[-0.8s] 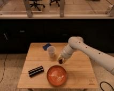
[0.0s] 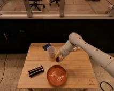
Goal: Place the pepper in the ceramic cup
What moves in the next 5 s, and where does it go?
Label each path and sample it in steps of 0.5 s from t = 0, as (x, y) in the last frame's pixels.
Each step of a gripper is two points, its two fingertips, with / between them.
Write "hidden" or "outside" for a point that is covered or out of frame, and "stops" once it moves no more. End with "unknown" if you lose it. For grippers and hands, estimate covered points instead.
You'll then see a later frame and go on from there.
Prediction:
small dark red pepper: (58, 59) (56, 58) (54, 57) (52, 56) (50, 55) (50, 54) (50, 52) (50, 51) (50, 50) stops
robot's right gripper: (57, 60)/(56, 59) (55, 58)/(55, 58) (53, 58)/(52, 57) (51, 57)/(50, 56) (50, 56)/(49, 55) (49, 55)/(48, 54) (49, 53)/(48, 52) (49, 51)/(48, 50) (49, 50)/(48, 49) (50, 50)/(49, 49) (50, 50)/(49, 49)

